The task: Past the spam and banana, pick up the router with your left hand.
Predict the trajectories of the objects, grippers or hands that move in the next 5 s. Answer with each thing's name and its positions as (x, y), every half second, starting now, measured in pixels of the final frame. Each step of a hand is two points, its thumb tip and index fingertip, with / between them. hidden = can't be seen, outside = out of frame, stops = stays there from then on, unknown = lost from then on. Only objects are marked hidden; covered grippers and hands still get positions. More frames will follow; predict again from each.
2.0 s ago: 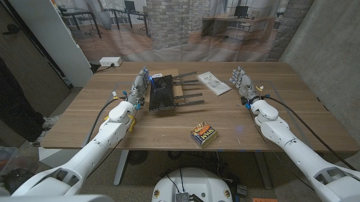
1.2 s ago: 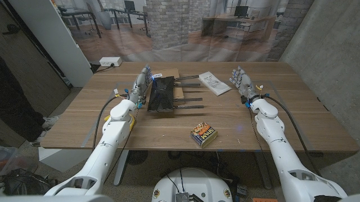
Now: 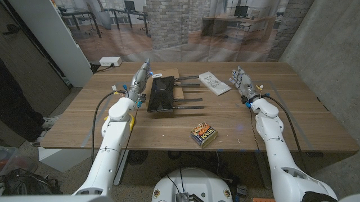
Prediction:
left robot hand: (148, 59)/(150, 66) (148, 58)/(148, 65) (147, 58)/(147, 65) (145, 58)/(145, 64) (144, 58)/(144, 64) (142, 60)/(143, 67) (142, 63)/(142, 70) (141, 68)/(141, 74) (138, 71)/(140, 78) (136, 74)/(138, 82) (135, 77)/(138, 85)
right robot hand: (239, 67)/(233, 71) (240, 66)/(234, 70) (240, 65)/(233, 69) (239, 65)/(233, 69) (239, 64)/(232, 68) (238, 63)/(232, 67) (238, 62)/(232, 66) (238, 60)/(232, 65) (237, 59)/(231, 64) stops

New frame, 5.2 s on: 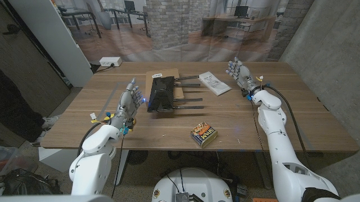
black router with antennas: (164, 94) (164, 94) (164, 94) (164, 94) (164, 94) (164, 94) (164, 94) (168, 92) (173, 89) stops
left robot hand: (134, 79)/(138, 86) (131, 82)/(135, 91) (130, 85)/(135, 95) (127, 91)/(136, 100) (127, 95)/(138, 102) (127, 98)/(140, 104) (128, 99)/(143, 103) (136, 98)/(149, 103) (146, 97)/(156, 102) (152, 95)/(162, 103) (156, 94)/(165, 103)

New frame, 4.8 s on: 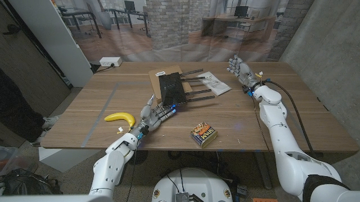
black router with antennas: (174, 89) (174, 89) (174, 88) (172, 87) (170, 87) (168, 83) (169, 80) (168, 76) (167, 73) (167, 69) (167, 64)
left robot hand: (154, 94)/(164, 103) (159, 92)/(168, 102) (165, 89)/(172, 100) (165, 90)/(170, 98) (164, 91)/(168, 97) (164, 88)/(168, 93) (163, 84)/(167, 90) (163, 81)/(166, 87) (161, 77)/(165, 84) (160, 73)/(164, 80) (159, 69)/(163, 76)
right robot hand: (236, 54)/(230, 59) (237, 56)/(231, 59) (237, 56)/(232, 60) (238, 55)/(233, 60) (239, 55)/(233, 60) (240, 55)/(234, 59) (240, 54)/(235, 58) (240, 53)/(235, 57) (241, 51)/(235, 55) (241, 49)/(236, 53) (243, 46)/(237, 51)

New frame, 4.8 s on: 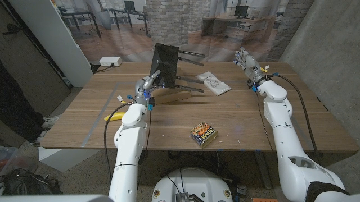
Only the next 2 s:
black router with antennas: (167, 66) (168, 62) (170, 58) (171, 55) (172, 53)
left robot hand: (160, 71)/(164, 77) (159, 67)/(163, 73) (159, 62)/(164, 69) (160, 59)/(164, 66) (161, 56)/(165, 63)
right robot hand: (242, 47)/(236, 52) (245, 45)/(239, 50) (250, 43)/(245, 48) (253, 44)/(247, 49) (254, 44)/(249, 49)

